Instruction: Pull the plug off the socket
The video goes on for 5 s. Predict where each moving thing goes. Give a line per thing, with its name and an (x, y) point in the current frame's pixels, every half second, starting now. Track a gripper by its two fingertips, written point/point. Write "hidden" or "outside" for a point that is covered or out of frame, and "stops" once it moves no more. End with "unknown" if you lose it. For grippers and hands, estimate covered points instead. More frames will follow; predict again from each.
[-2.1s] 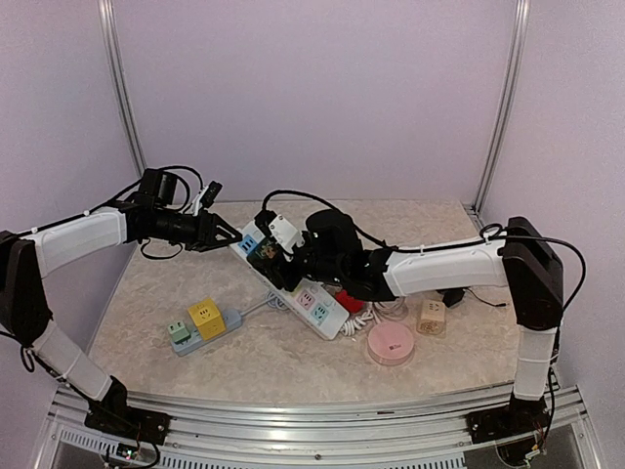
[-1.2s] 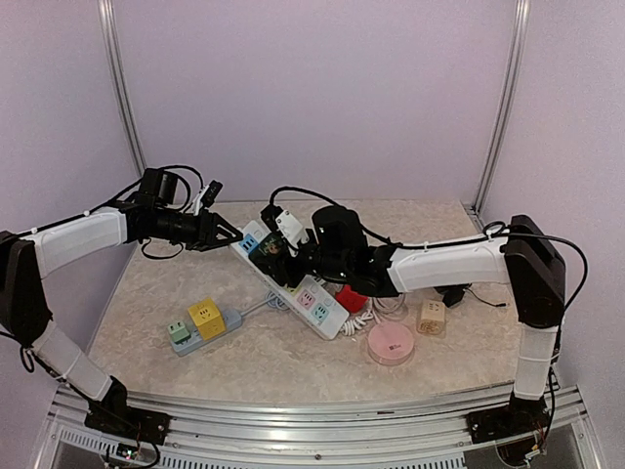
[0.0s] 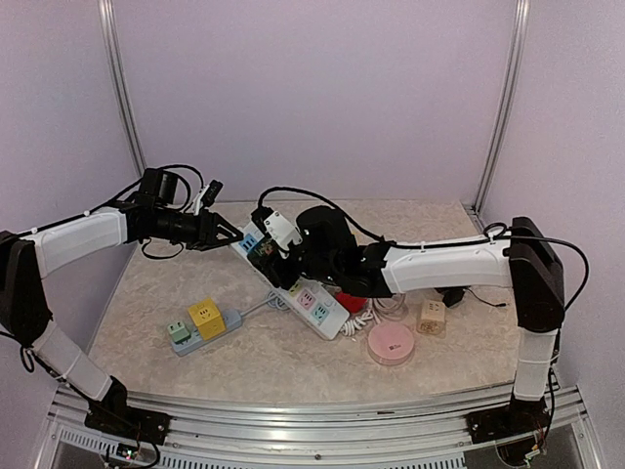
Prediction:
dark green cube plug: (266, 254) (269, 252) (264, 258) (262, 259) (265, 257) (268, 254) (273, 256) (290, 255) (345, 242) (392, 244) (419, 262)
robot's right gripper: (255, 262)/(272, 244) (256, 260)/(273, 245) (252, 266)/(270, 247) (250, 265)/(268, 246) (256, 260)/(274, 245) (259, 259)/(276, 244) (258, 263)/(277, 245) (266, 259)/(286, 240) (315, 231)/(338, 218) (398, 247)/(419, 243) (407, 263)/(428, 262)

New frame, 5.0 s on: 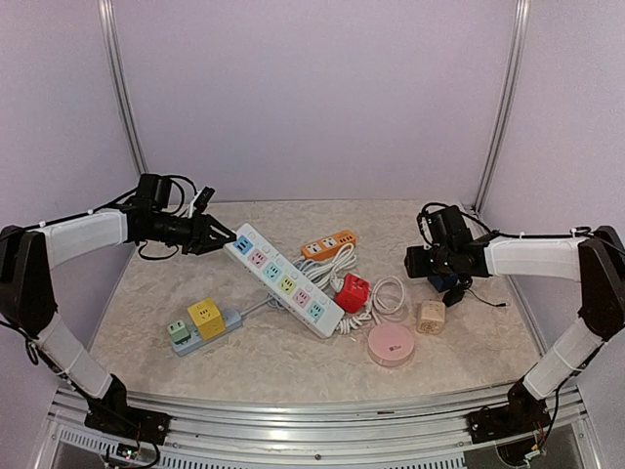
white power strip with coloured sockets: (284, 280) (287, 287) (283, 298) stops
dark green cube plug: (419, 262) (420, 271) (422, 273) (416, 295) (414, 300) (414, 300) (414, 300) (414, 300) (414, 300) (414, 300) hidden
yellow cube plug: (206, 319) (206, 319) (206, 319) (206, 319) (207, 319) (208, 321) (214, 328) (223, 339) stops
small mint green adapter: (179, 332) (179, 332) (179, 332) (179, 332) (179, 333) (180, 336) (184, 343) (194, 355) (201, 362) stops
robot's left gripper: (230, 243)/(235, 239) (233, 252)/(238, 247) (224, 276)/(240, 267) (211, 269)/(236, 258) (188, 258)/(213, 243) (189, 308)/(214, 290) (209, 309)/(235, 293) (227, 305)/(255, 290) (193, 313)/(217, 294) (189, 316)/(208, 300) (190, 315)/(207, 300)
robot's right gripper: (407, 262)/(428, 260) (408, 270)/(429, 269) (410, 273)/(431, 272) (405, 272)/(437, 271) (403, 245)/(436, 240) (388, 253)/(421, 244) (391, 253)/(424, 244) (349, 260)/(380, 241) (247, 327)/(270, 293) (220, 352)/(241, 320) (217, 359)/(240, 330)

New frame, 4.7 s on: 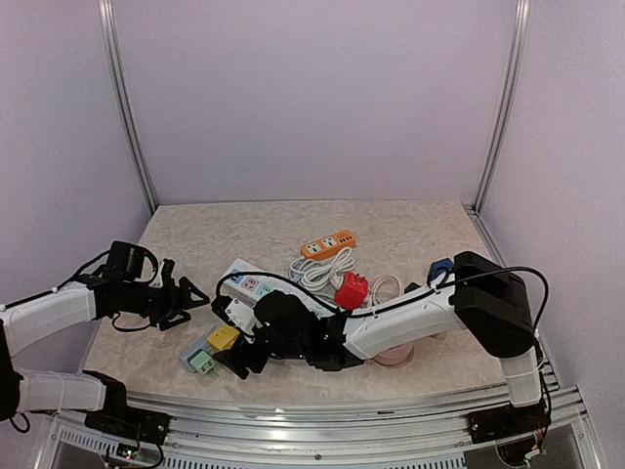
white power strip with coloured sockets: (283, 298) (283, 298) (282, 293) (291, 272) (316, 242) (318, 244) (318, 248) (318, 252) (319, 258) stops
yellow cube plug: (227, 343) (226, 343) (232, 337) (259, 316) (300, 282) stops
light blue power strip: (213, 341) (213, 341) (218, 338) (241, 319) (278, 285) (281, 286) (280, 284) stops
small mint green adapter: (201, 362) (201, 362) (211, 360) (239, 342) (278, 309) (283, 312) stops
robot's left gripper: (189, 316)/(208, 300) (192, 315)/(207, 300) (193, 315)/(209, 300) (197, 262)/(213, 251) (250, 273)/(257, 268) (271, 288)/(270, 282) (275, 291)/(272, 285) (276, 294)/(274, 288) stops
robot's right gripper: (216, 358)/(237, 326) (217, 357)/(239, 330) (220, 350)/(234, 334) (246, 314)/(263, 294) (297, 294)/(314, 271) (299, 297)/(315, 273) (298, 294)/(314, 271) stops

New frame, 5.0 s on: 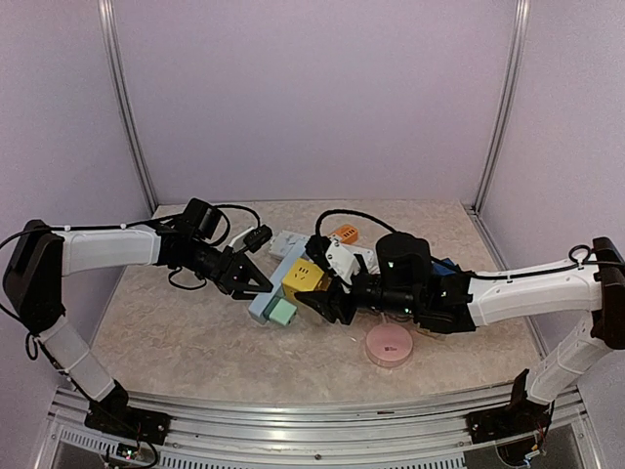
light blue power strip: (278, 281) (277, 280) (275, 279) (274, 276) (274, 270) stops
small mint green adapter: (282, 312) (279, 310) (276, 309) (273, 307) stops
robot's left gripper: (274, 296)/(271, 290) (270, 289)/(268, 283) (269, 290)/(268, 284) (269, 288)/(268, 282) (267, 280)/(266, 275) stops
robot's right gripper: (297, 294)/(311, 269) (289, 294)/(308, 269) (290, 291)/(306, 267) (289, 293)/(308, 270) (286, 290)/(308, 268) (287, 290)/(305, 268) (287, 292)/(306, 270) (284, 289)/(305, 267) (291, 287)/(308, 267) stops

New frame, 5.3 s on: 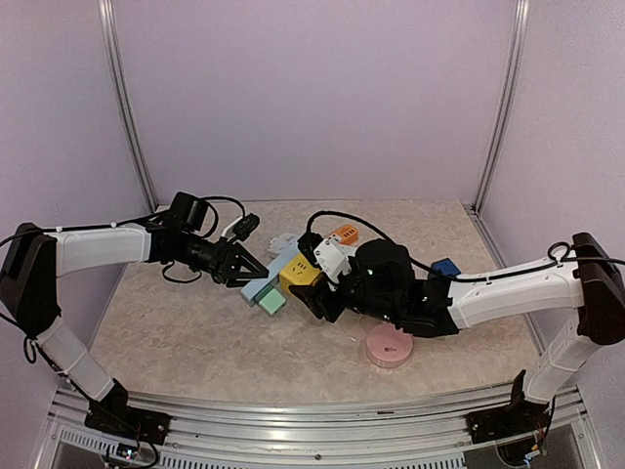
yellow cube plug: (300, 276) (299, 275) (291, 275) (297, 274) (296, 274) (289, 272) (298, 272) (295, 272) (292, 271) (303, 277) (295, 293)
light blue power strip: (274, 271) (274, 271) (271, 267) (272, 268) (272, 268) (270, 264) (272, 265) (272, 265) (274, 265) (277, 274) (267, 292)
small mint green adapter: (271, 301) (271, 301) (265, 299) (269, 299) (268, 299) (263, 295) (267, 294) (267, 295) (267, 295) (278, 304) (273, 324)
robot's left gripper: (265, 280)/(266, 274) (265, 282)/(266, 275) (260, 277)/(261, 271) (262, 279)/(263, 273) (262, 279)/(263, 273) (258, 273)/(259, 268) (261, 275)/(262, 269) (260, 274)/(261, 269) (254, 269)/(256, 264) (251, 268)/(255, 261) (262, 275)/(260, 267)
robot's right gripper: (293, 286)/(311, 266) (293, 287)/(311, 267) (285, 286)/(306, 265) (290, 285)/(309, 265) (290, 285)/(309, 265) (284, 283)/(305, 262) (292, 281)/(310, 263) (289, 283)/(309, 263) (288, 283)/(308, 262) (302, 283)/(320, 263) (290, 310)/(302, 283)

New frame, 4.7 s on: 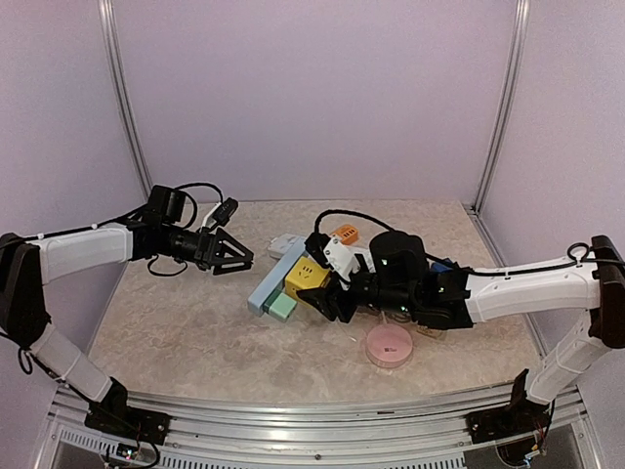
white power strip with coloured sockets: (322, 255) (320, 255) (313, 258) (312, 257) (311, 257) (311, 257) (310, 257) (300, 256) (295, 256) stops
yellow cube plug: (307, 279) (289, 300) (276, 307) (274, 309) (275, 310) (278, 304) (288, 277) (346, 249) (388, 241) (396, 253) (403, 263)
light blue power strip: (278, 277) (261, 300) (245, 313) (244, 316) (245, 315) (245, 314) (239, 307) (224, 290) (220, 286) stops
small mint green adapter: (281, 307) (269, 333) (257, 342) (257, 347) (258, 347) (257, 345) (247, 341) (232, 324) (228, 320) stops
red cube socket: hidden (359, 291) hidden hidden hidden (348, 296) hidden (319, 295) stops
robot's left gripper: (251, 266)/(252, 257) (262, 277)/(261, 269) (268, 284)/(266, 276) (267, 283)/(266, 277) (266, 282)/(265, 277) (264, 279)/(263, 273) (261, 278)/(261, 272) (236, 258)/(237, 252) stops
robot's right gripper: (298, 294)/(314, 270) (284, 317)/(296, 289) (271, 324)/(280, 295) (270, 327)/(279, 297) (271, 327)/(281, 297) (276, 326)/(287, 296) (278, 299)/(291, 270) (339, 247)/(361, 231) (392, 240)/(414, 233) (395, 260)/(415, 253) (395, 263)/(414, 257)

